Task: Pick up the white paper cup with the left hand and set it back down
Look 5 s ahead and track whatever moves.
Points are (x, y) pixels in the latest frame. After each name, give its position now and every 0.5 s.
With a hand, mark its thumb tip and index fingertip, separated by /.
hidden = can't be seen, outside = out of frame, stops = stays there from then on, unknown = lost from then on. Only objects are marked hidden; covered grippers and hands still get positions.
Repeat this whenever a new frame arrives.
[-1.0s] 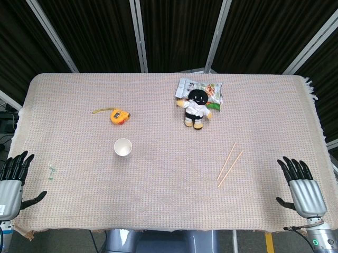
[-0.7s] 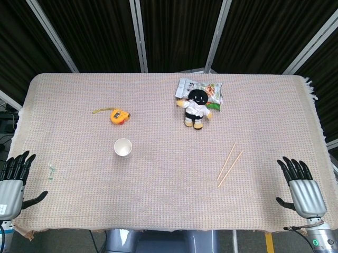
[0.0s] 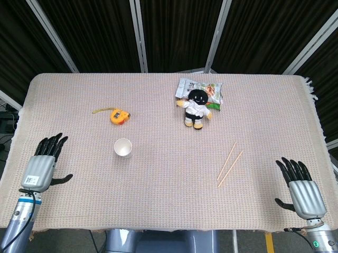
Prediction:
white paper cup: (124, 148) (124, 148) (124, 148) (125, 149) (131, 153) (129, 155) (124, 156) (125, 157) (132, 158) (144, 158) (134, 162)
left robot hand: (72, 176)/(67, 137) (104, 163)/(105, 130) (120, 160)/(121, 134) (126, 158)/(127, 139) (131, 160)/(132, 144) (128, 163)/(128, 142) (123, 166)/(123, 140) (128, 166)/(128, 148) (136, 165)/(135, 151) (148, 164)/(146, 151) (136, 169)/(133, 154)

